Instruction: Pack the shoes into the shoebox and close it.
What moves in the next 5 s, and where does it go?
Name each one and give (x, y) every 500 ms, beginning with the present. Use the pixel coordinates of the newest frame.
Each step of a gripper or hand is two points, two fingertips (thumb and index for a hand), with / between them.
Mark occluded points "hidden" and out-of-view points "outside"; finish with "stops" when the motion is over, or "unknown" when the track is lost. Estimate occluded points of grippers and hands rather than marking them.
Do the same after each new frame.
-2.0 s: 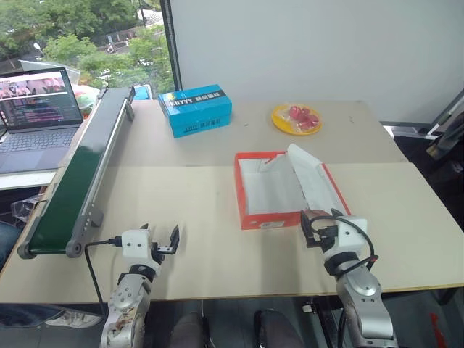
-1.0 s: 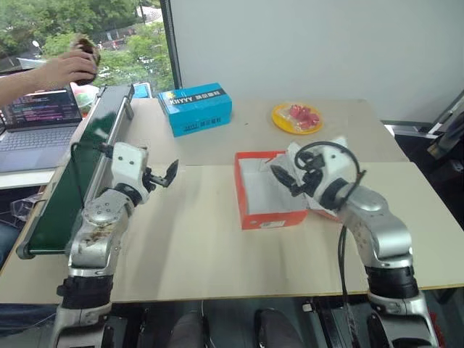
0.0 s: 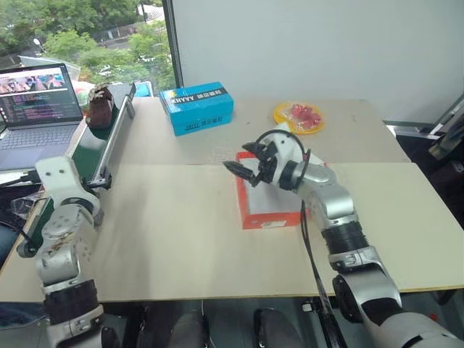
brown shoe with white laces: (100, 108) (88, 128) (96, 129) (104, 130) (145, 109) (254, 105) (262, 114) (269, 114) (281, 107) (276, 177) (281, 184)
left gripper: (72, 164)/(107, 167) (48, 153)/(86, 157) (64, 142)/(98, 147) (80, 132)/(111, 137) (130, 107)/(154, 116) (240, 110)/(256, 122) (248, 116)/(264, 122) (240, 115)/(258, 120) (218, 114)/(240, 115) (202, 140)/(223, 149) (207, 138)/(228, 148)
right gripper: (223, 162)/(242, 146) (220, 167)/(239, 148) (224, 163)/(242, 147) (227, 160)/(246, 146) (229, 131)/(250, 127) (258, 105)/(267, 101) (268, 104)/(274, 100) (277, 104)/(282, 100) (290, 98)/(295, 94) (276, 162)/(281, 156) (280, 175)/(284, 169)

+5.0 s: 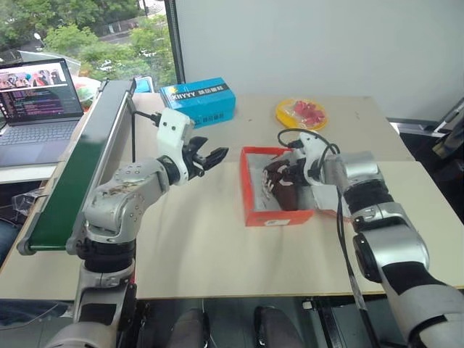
brown shoe with white laces: hidden hidden hidden hidden hidden hidden hidden (104, 75) (105, 95) (96, 113) (87, 133)
left gripper: (207, 138)/(228, 148) (197, 140)/(220, 150) (162, 154)/(191, 160) (85, 167)/(121, 170) (61, 188)/(98, 191) (54, 182)/(91, 184) (48, 173)/(86, 172) (57, 167)/(94, 169) (61, 167)/(97, 169) (44, 177)/(82, 177) (38, 187)/(76, 186)
right gripper: (280, 175)/(284, 169) (269, 167)/(279, 155) (237, 146)/(256, 134) (231, 155)/(251, 141) (231, 165)/(250, 149) (231, 165)/(250, 150) (232, 165)/(251, 151) (233, 165)/(253, 151) (235, 167)/(255, 154) (233, 174)/(252, 159) (232, 181)/(250, 165)
human hand: outside outside outside outside outside outside outside (83, 64)/(88, 52) (33, 57)/(39, 46) outside outside

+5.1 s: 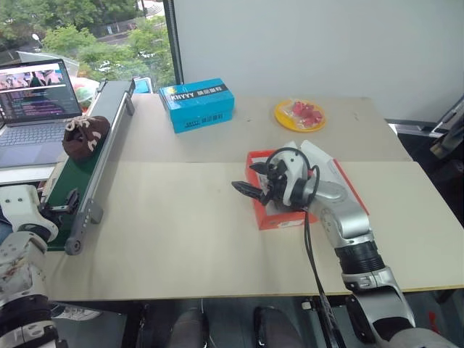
brown shoe with white laces: (86, 138) (71, 164) (74, 176) (129, 163) (193, 150) (234, 138) (245, 137) (275, 132) (284, 182) (282, 187) (283, 188)
left gripper: (38, 189)/(76, 189) (42, 181)/(78, 182) (57, 178)/(80, 183) (114, 166)/(137, 172) (180, 154)/(201, 160) (220, 144)/(240, 152) (212, 147)/(235, 154) (167, 150)/(194, 155) (184, 170)/(209, 176) (185, 174)/(210, 179) (184, 174)/(210, 180)
right gripper: (231, 183)/(249, 166) (233, 182)/(251, 165) (233, 178)/(252, 161) (234, 159)/(248, 148) (235, 139)/(245, 133) (243, 125)/(249, 121) (255, 118)/(261, 115) (282, 111)/(288, 106) (281, 162)/(286, 157) (270, 172)/(275, 165) (263, 179)/(265, 167)

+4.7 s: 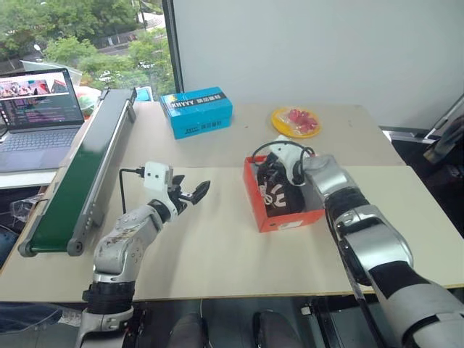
brown shoe with white laces: (280, 187) (286, 189) (288, 187) (287, 186) (287, 186) (288, 187) (289, 189) (293, 187) (297, 206) (294, 210) (289, 209)
red shoebox with hinged lid: (295, 189) (300, 189) (302, 188) (301, 187) (301, 187) (302, 188) (304, 189) (306, 187) (308, 197) (304, 201) (298, 202)
left gripper: (185, 175)/(210, 181) (184, 173)/(210, 180) (190, 169)/(215, 176) (197, 165)/(221, 175) (201, 165)/(225, 179) (206, 169)/(228, 186) (211, 173)/(231, 194) (225, 157)/(243, 181) (231, 155)/(247, 181) (230, 158)/(245, 183) (228, 160)/(243, 186)
right gripper: (262, 175)/(268, 167) (264, 181)/(263, 167) (270, 167)/(279, 150) (287, 170)/(296, 157) (286, 188)/(287, 175) (276, 191)/(276, 177) (267, 194)/(266, 178) (322, 208)/(325, 197) (338, 216)/(344, 207) (332, 223)/(338, 214) (323, 231)/(330, 224)

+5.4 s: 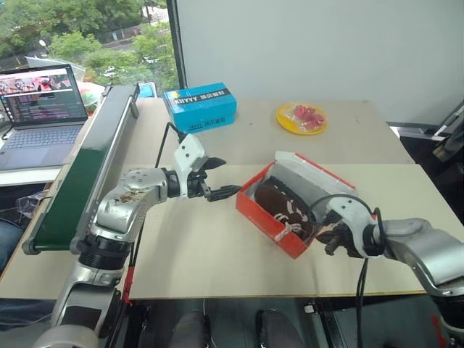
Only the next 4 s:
brown shoe with white laces: (286, 209) (273, 198) (266, 189) (260, 181) (261, 180) hidden hidden hidden hidden
red shoebox with hinged lid: (294, 203) (284, 194) (279, 187) (274, 179) (272, 172) (262, 181) stops
left gripper: (226, 162)/(241, 188) (226, 162)/(241, 187) (225, 160)/(241, 186) (224, 159)/(239, 186) (222, 158)/(236, 186) (216, 160)/(232, 187) (205, 165)/(223, 189) (200, 159)/(222, 182) (195, 163)/(217, 183)
right gripper: (316, 238)/(323, 231) (304, 228)/(309, 222) (304, 219)/(306, 213) (307, 205)/(308, 198) (311, 173)/(317, 168) (272, 167)/(280, 164) (246, 176)/(253, 169) (261, 172)/(271, 167) (281, 179)/(293, 171)

